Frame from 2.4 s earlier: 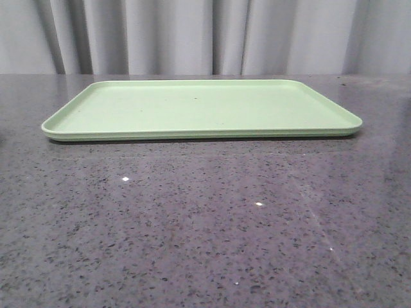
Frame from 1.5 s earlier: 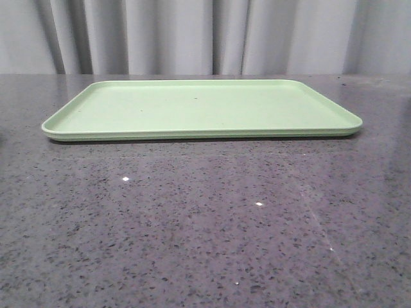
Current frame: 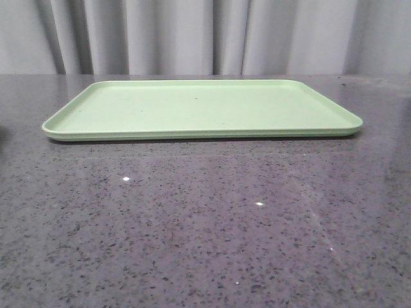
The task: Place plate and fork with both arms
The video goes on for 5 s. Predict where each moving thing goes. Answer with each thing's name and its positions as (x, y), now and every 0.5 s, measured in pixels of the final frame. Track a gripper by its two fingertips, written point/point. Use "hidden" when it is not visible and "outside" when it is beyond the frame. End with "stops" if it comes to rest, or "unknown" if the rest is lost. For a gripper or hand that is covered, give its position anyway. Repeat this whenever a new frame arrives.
pale pink plate: hidden hidden (6, 105) (10, 63) (18, 13) (85, 25) (147, 40) (177, 57) (178, 74) (180, 85) (182, 96)
yellow fork: hidden hidden hidden hidden (4, 3) (94, 19) (175, 37) (200, 56) (201, 73) (202, 84) (204, 94)
light blue spoon: hidden hidden hidden hidden hidden hidden (148, 38) (175, 56) (176, 73) (178, 84) (179, 94)
robot's left gripper: outside outside outside outside outside outside (83, 46)/(84, 44) (112, 63)/(113, 62) (115, 79)/(117, 78) (118, 91)/(120, 90) (120, 100)/(122, 99)

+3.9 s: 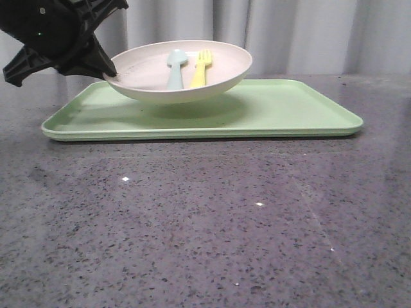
pale pink plate: (178, 72) (180, 83) (181, 93) (183, 96) (184, 96) (184, 99) stops
yellow fork: (200, 71) (202, 81) (203, 92) (205, 92) (205, 92) (205, 97) stops
light blue spoon: (176, 71) (177, 81) (179, 92) (180, 94) (180, 94) (181, 97) stops
robot's left gripper: (115, 76)/(117, 75) (118, 88)/(119, 87) (119, 94)/(121, 93) (122, 107)/(124, 106) (122, 107)/(124, 106) (119, 113)/(131, 105) (113, 106)/(135, 90) (46, 18)/(73, 5) outside outside outside

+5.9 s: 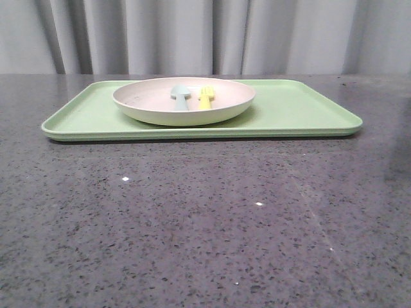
yellow fork: (205, 100) (205, 100) (205, 100) (205, 100) (205, 100) (206, 100) (209, 100) (213, 99) (216, 97) (218, 89) (249, 34)
robot's right gripper: outside outside/(285, 15) (196, 47)/(234, 52) (192, 74)/(229, 76) (192, 88)/(229, 88) (193, 107)/(229, 107) (198, 107)/(225, 107) (206, 108)/(218, 108) (207, 108)/(217, 108) (210, 107)/(215, 107) (237, 44)/(243, 44)

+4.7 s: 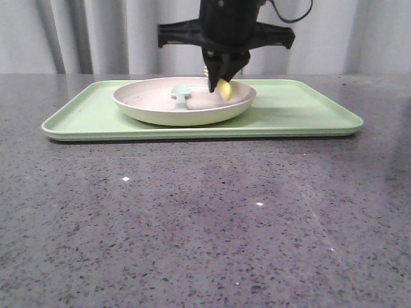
yellow fork: (219, 82) (270, 26) (309, 65) (283, 87) (286, 93) (286, 97) (287, 105) (287, 105) (287, 107) stops
robot's right gripper: (212, 92)/(218, 92) (266, 27)/(272, 27) (296, 76)/(302, 77) (264, 100)/(269, 101) (272, 103)/(278, 105) (273, 107)/(278, 108) (274, 113)/(279, 115) (273, 113)/(279, 114) (268, 111)/(284, 116) (265, 109)/(286, 115) (283, 56)/(306, 61)

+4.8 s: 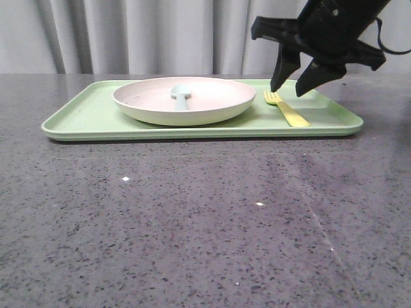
robot's right gripper: (270, 95)/(291, 101) outside outside stops

